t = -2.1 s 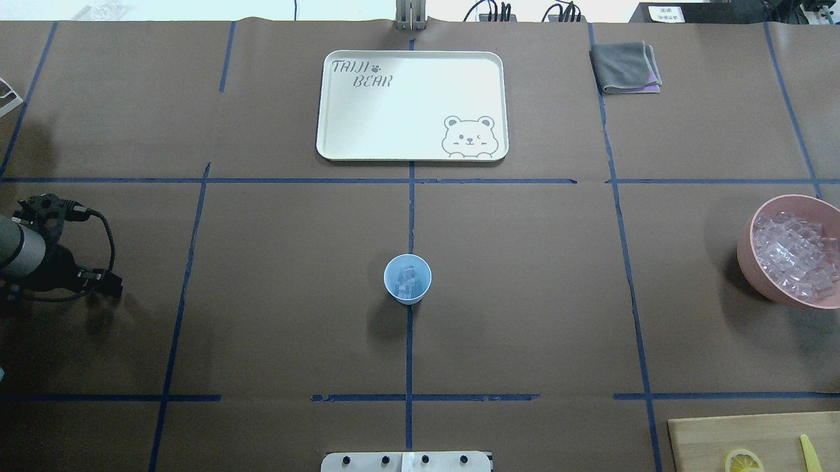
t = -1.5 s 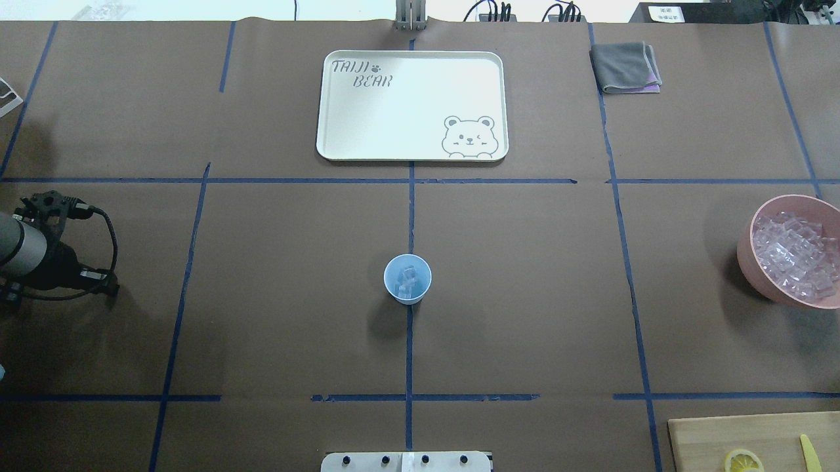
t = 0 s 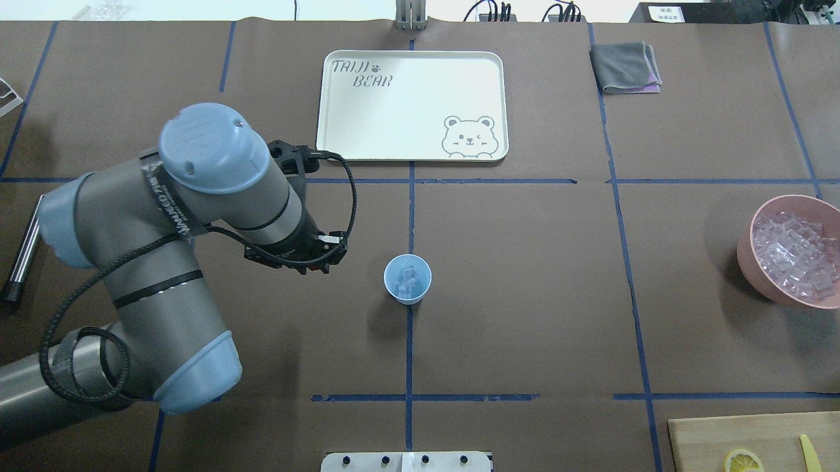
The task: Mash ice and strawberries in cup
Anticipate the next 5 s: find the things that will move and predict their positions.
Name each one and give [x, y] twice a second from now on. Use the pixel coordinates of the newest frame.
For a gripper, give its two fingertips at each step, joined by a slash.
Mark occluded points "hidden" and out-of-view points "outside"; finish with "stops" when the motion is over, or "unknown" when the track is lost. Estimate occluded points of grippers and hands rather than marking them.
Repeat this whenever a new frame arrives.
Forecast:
robot's left gripper: [303, 266]/[322, 265] [378, 275]/[396, 273] [400, 276]/[418, 274] [384, 278]/[432, 271] [340, 259]/[396, 256] [207, 200]/[261, 203] [62, 165]/[117, 174] outside/[44, 176] outside/[39, 187] outside/[40, 193] [10, 202]/[55, 206]

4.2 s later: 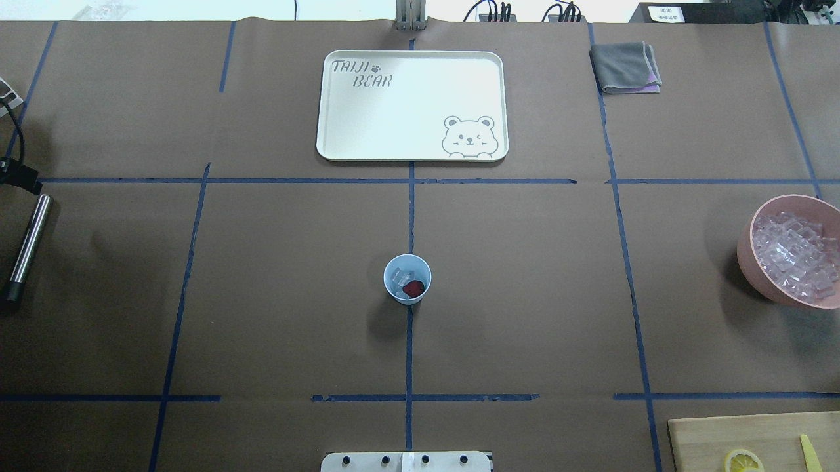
steel muddler with black tip: [28, 250] [28, 250] [28, 250] [28, 250] [28, 250] [29, 250] [30, 249] [36, 242] [72, 202] [123, 159] [224, 156]
robot's left gripper: outside/[39, 190] outside/[44, 197] [16, 206]/[61, 210] [25, 214]/[68, 217] [23, 217]/[67, 220] [19, 221]/[62, 224] [28, 223]/[59, 225] [46, 217]/[59, 218] [81, 177]/[93, 180] [134, 125]/[144, 131] [230, 119]/[239, 125]

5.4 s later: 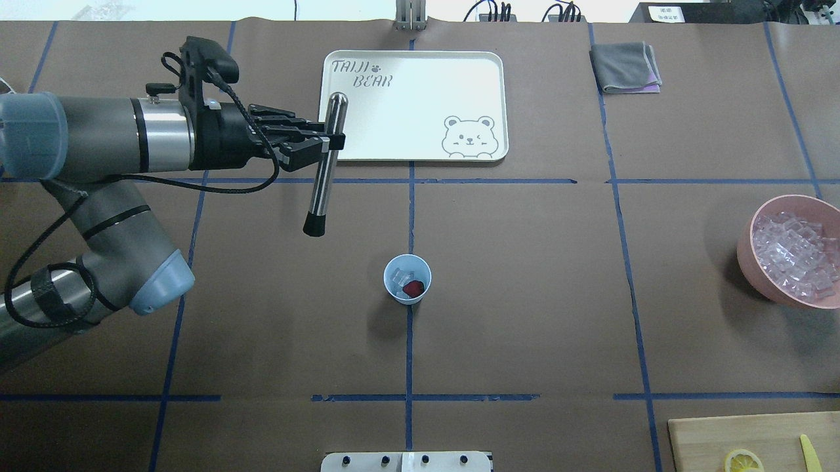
steel muddler with black tip: [327, 164] [359, 193] [392, 221] [417, 245] [414, 249] [413, 246] [415, 225] [411, 210] [389, 213] [356, 221] [247, 219]
robot's left gripper: [333, 132]/[342, 141] [388, 179]/[394, 194] [422, 218]/[430, 234] [422, 217]/[431, 232] [419, 220]/[428, 234] [418, 222]/[426, 236] [422, 202]/[430, 216] [412, 172]/[421, 185] [404, 163]/[415, 176] [373, 194]/[384, 206] [282, 211]/[293, 222]

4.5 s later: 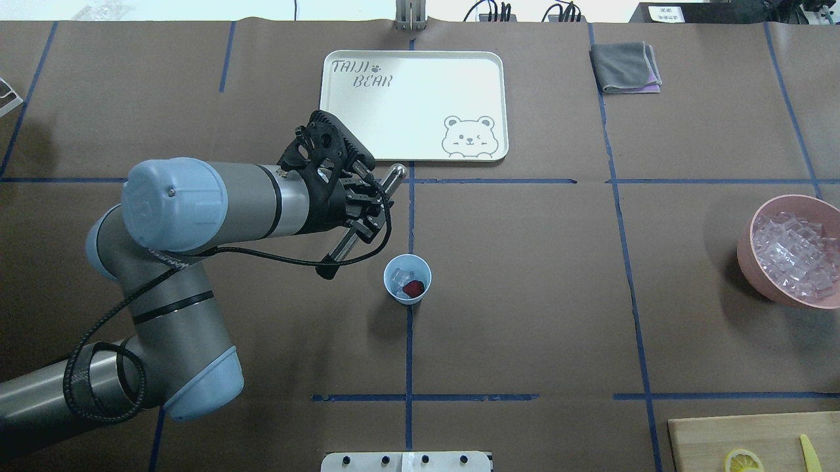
steel muddler with black tip: [362, 222] [254, 219] [146, 217] [52, 217] [10, 224] hidden hidden [1, 231] stops
robot's left gripper: [376, 191]/[387, 203] [289, 211]/[300, 223] [175, 193]/[189, 202] [46, 186]/[63, 191] [15, 203]/[31, 207] outside outside outside/[1, 230] outside/[19, 226] outside outside

